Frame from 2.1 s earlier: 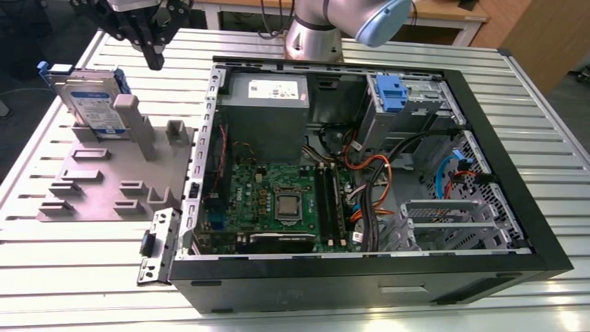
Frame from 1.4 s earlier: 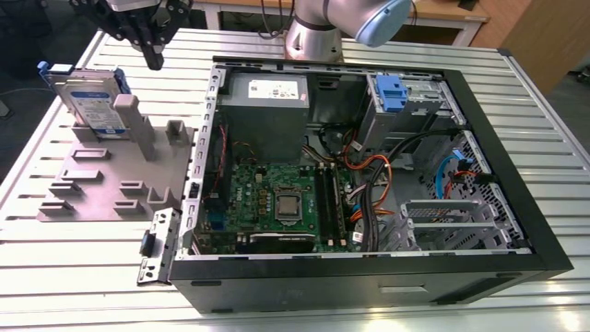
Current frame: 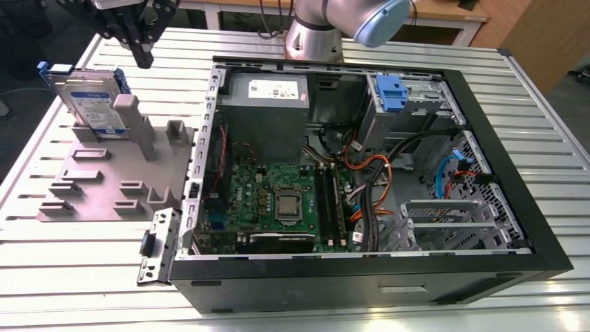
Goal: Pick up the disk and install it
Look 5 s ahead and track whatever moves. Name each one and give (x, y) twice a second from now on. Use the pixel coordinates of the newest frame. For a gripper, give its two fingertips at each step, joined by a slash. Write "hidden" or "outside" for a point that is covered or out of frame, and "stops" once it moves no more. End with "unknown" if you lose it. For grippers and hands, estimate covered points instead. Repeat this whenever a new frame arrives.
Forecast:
gripper: (148, 67)/(148, 67) (142, 64)/(142, 64) (141, 64)/(140, 64) (140, 64)/(139, 64) (140, 64)/(139, 64) (136, 63)/(136, 63) (125, 59)/(124, 59) (110, 58)/(110, 58) (100, 58)/(99, 58) (95, 58)/(94, 58) (94, 58)/(94, 58)

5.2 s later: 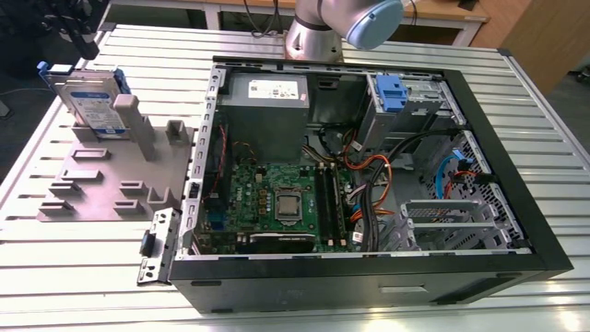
gripper: (94, 58)/(94, 58) (93, 58)/(93, 58) (91, 58)/(90, 58) (83, 57)/(83, 56) (72, 54)/(71, 54) (59, 54)/(58, 54) (53, 55)/(52, 55) stops

